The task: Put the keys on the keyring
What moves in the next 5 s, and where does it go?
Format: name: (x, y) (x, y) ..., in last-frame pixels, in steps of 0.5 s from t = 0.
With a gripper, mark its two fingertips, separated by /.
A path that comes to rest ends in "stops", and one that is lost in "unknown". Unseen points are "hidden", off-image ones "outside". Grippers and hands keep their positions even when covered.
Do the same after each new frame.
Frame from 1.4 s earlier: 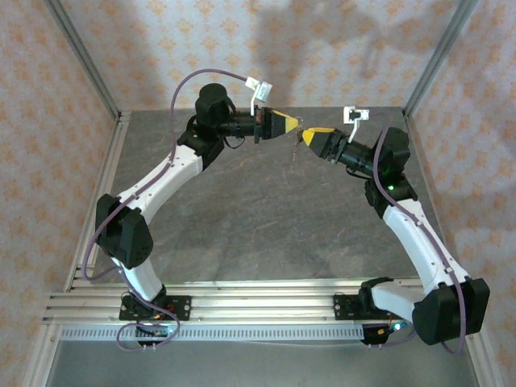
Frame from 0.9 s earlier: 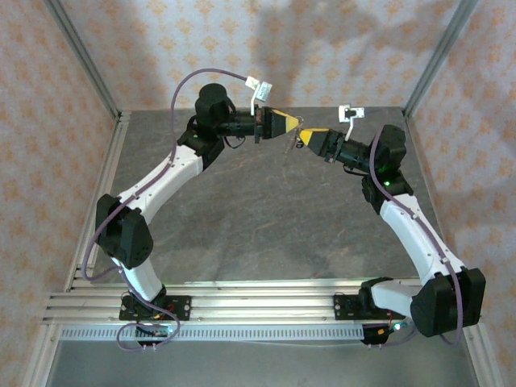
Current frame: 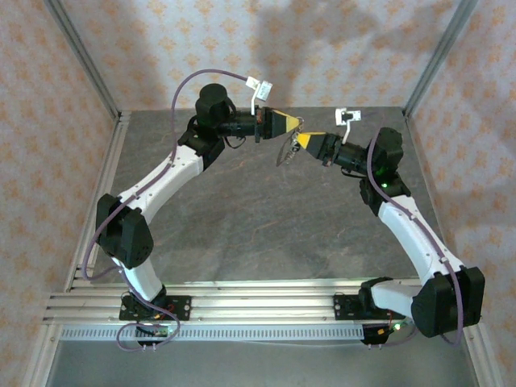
metal plate with small rings: (288, 148) (286, 141) (285, 133) (284, 126) (283, 124) (290, 132) (294, 136) (296, 133) (298, 131) stops
silver keyring: (299, 123) (299, 120) (298, 117) (298, 114) (297, 112) (300, 112) (302, 111) (302, 109) (302, 106) (299, 106) (298, 105)
black-headed key: (293, 148) (291, 143) (288, 139) (285, 135) (284, 131) (292, 132) (299, 130) (300, 126) (302, 121) (301, 120) (299, 118)
robot's left gripper: (297, 120)/(297, 120) (297, 119)/(297, 119) (297, 114)/(297, 114) (297, 112)/(297, 112) (294, 106)/(294, 106) (297, 107)/(297, 107) (299, 107)/(299, 107) (299, 106)/(299, 106) (298, 103)/(298, 103) stops
robot's right gripper: (299, 137)/(299, 137) (293, 135)/(293, 135) (293, 130)/(293, 130) (291, 126)/(291, 126) (290, 119)/(290, 119) (298, 125)/(298, 125) (310, 124)/(311, 124) (322, 124)/(324, 125) (322, 101)/(322, 104) (308, 94)/(308, 97) (302, 97)/(302, 99)

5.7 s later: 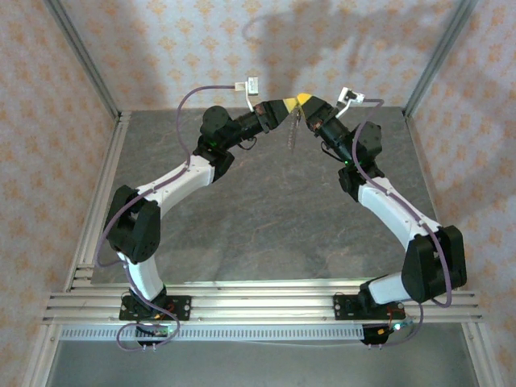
metal plate with small rings: (293, 130) (297, 130) (294, 124) (295, 123) (294, 123) (294, 126) (299, 127) (297, 125) (298, 121) (299, 116) (298, 114)
silver keyring: (297, 103) (296, 102) (298, 97) (300, 96) (300, 97) (300, 98) (300, 99) (301, 99) (302, 97) stops
black-headed key: (298, 118) (298, 116) (301, 109) stops
robot's left gripper: (294, 101)/(294, 101) (289, 99)/(291, 99) (283, 85)/(285, 88) (289, 95)/(291, 98) (293, 90)/(294, 93) (296, 97)/(297, 98) (297, 96)/(297, 96) (296, 97)/(296, 97) (300, 90)/(300, 90) stops
robot's right gripper: (299, 96)/(299, 96) (299, 96)/(299, 96) (305, 79)/(305, 79) (297, 88)/(297, 88) (296, 89)/(296, 89) (296, 90)/(296, 90) (298, 89)/(298, 89) (322, 98)/(325, 101) (315, 107)/(318, 109) (307, 102)/(310, 103) (304, 102)/(304, 102)

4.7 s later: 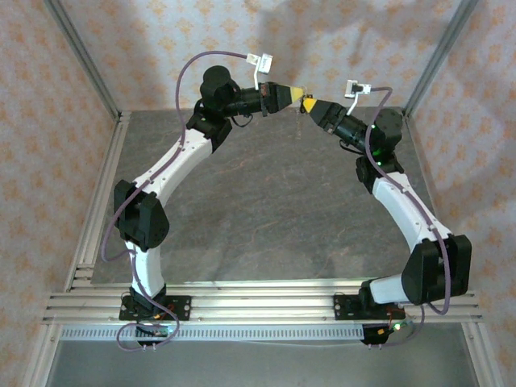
metal plate with small rings: (299, 114) (298, 114) (296, 114) (291, 113) (285, 112) (282, 109) (282, 109) (286, 112) (289, 119) (292, 124) (293, 122)
silver keyring: (304, 93) (304, 94) (304, 95) (300, 95) (294, 94) (290, 91) (290, 91) (295, 96) (300, 97) stops
black-headed key: (304, 106) (298, 111) (293, 116) (287, 116) (282, 114) (278, 112) (278, 112) (282, 117) (293, 116) (304, 113) (304, 111)
robot's left gripper: (301, 91)/(301, 91) (301, 90)/(301, 90) (302, 93)/(302, 93) (298, 91)/(298, 91) (293, 94)/(293, 94) (288, 88)/(288, 88) (287, 87)/(287, 87) (292, 91)/(292, 91) (299, 95)/(299, 95) (299, 92)/(299, 92) (298, 90)/(298, 90)
robot's right gripper: (305, 101)/(307, 102) (304, 108)/(304, 108) (298, 112)/(298, 112) (293, 109)/(293, 109) (291, 110)/(291, 110) (282, 107)/(282, 107) (281, 107)/(281, 107) (285, 112)/(285, 112) (295, 122)/(297, 123) (316, 128)/(319, 130) (327, 99)/(329, 102)

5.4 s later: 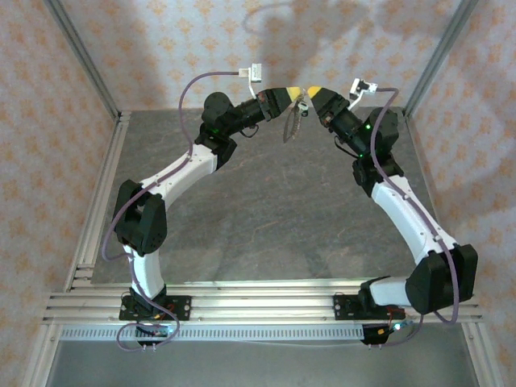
metal plate with small rings: (293, 121) (291, 121) (291, 122) (292, 123) (294, 124) (296, 125) (289, 123) (287, 127) (288, 134) (289, 135) (292, 134)
silver keyring: (302, 93) (302, 93) (300, 92) (299, 91) (300, 92) (302, 94) (302, 96) (295, 100) (293, 106) stops
black-headed key: (303, 110) (303, 109) (303, 108) (299, 107) (297, 108) (300, 109) (302, 113) (296, 114) (295, 120) stops
robot's left gripper: (298, 89)/(298, 89) (298, 89)/(298, 89) (298, 89)/(298, 89) (295, 87)/(295, 87) (297, 89)/(297, 89) (294, 88)/(296, 88) (277, 81)/(280, 82) (281, 91)/(283, 94) (291, 101)/(292, 104) (282, 98)/(284, 101) (288, 99)/(290, 103)
robot's right gripper: (310, 89)/(312, 93) (305, 88)/(307, 91) (304, 86)/(305, 88) (299, 85)/(299, 85) (302, 87)/(302, 87) (306, 89)/(306, 89) (300, 89)/(300, 89) (293, 96)/(293, 96) (293, 101)/(293, 101) stops

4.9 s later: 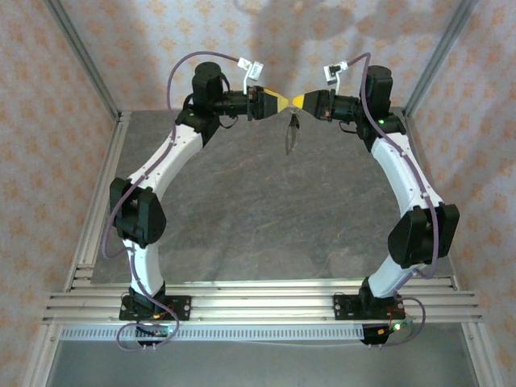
metal plate with small rings: (292, 134) (292, 134) (291, 137) (289, 135) (297, 131) (293, 126) (294, 121) (289, 117) (287, 114) (289, 113) (291, 112)
silver keyring: (294, 108) (296, 108) (296, 109) (297, 108) (301, 103) (298, 97) (302, 94) (300, 93) (299, 92) (299, 89) (298, 87)
black-headed key: (294, 122) (294, 122) (295, 122) (296, 121) (300, 116) (300, 110) (306, 107) (302, 103) stops
robot's left gripper: (285, 99)/(287, 102) (291, 103)/(293, 106) (293, 108)/(294, 110) (294, 107)/(294, 107) (297, 102)/(297, 102) (296, 96)/(296, 96) (298, 93)/(298, 93) (297, 92)/(297, 92) (296, 91)/(296, 91) (295, 87)/(295, 87) (296, 87)/(296, 87)
robot's right gripper: (294, 102)/(294, 102) (294, 102)/(294, 102) (294, 102)/(294, 102) (294, 102)/(294, 102) (309, 97)/(312, 100) (316, 96)/(317, 100) (306, 95)/(306, 95) (298, 102)/(298, 102) (301, 116)/(301, 116) (321, 102)/(322, 104) (302, 93)/(302, 95)

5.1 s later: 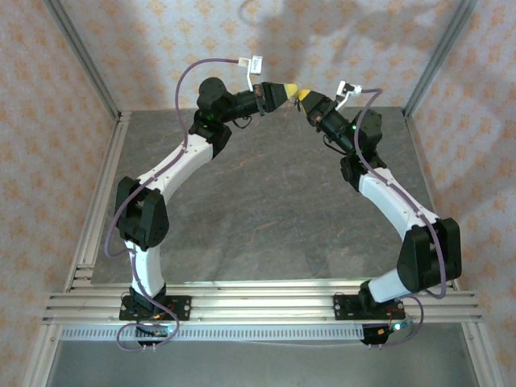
metal plate with small rings: (291, 111) (281, 110) (298, 116) (296, 115) (277, 117) (297, 113) (296, 116) (293, 119) (294, 116) (296, 117) (294, 123)
silver keyring: (298, 87) (298, 87) (302, 88) (300, 88) (299, 87) (303, 88) (303, 90) (303, 90) (306, 87) (306, 89) (299, 101)
black-headed key: (298, 103) (292, 102) (298, 104) (302, 104) (292, 104) (300, 103) (300, 104) (301, 105) (301, 104) (302, 107) (299, 117)
robot's left gripper: (296, 87)/(296, 87) (296, 86)/(296, 86) (298, 87)/(298, 87) (297, 86)/(297, 86) (298, 87)/(298, 87) (299, 87)/(299, 87) (299, 88)/(299, 88) (298, 87)/(298, 87) (290, 86)/(293, 87) (284, 80)/(287, 83) (290, 81)/(292, 84)
robot's right gripper: (298, 93)/(298, 94) (294, 97)/(294, 98) (316, 92)/(316, 92) (298, 89)/(298, 89) (300, 98)/(300, 98) (320, 94)/(321, 96) (308, 83)/(309, 85) (303, 84)/(303, 84) (310, 75)/(310, 75) (303, 88)/(303, 88) (298, 97)/(298, 97)

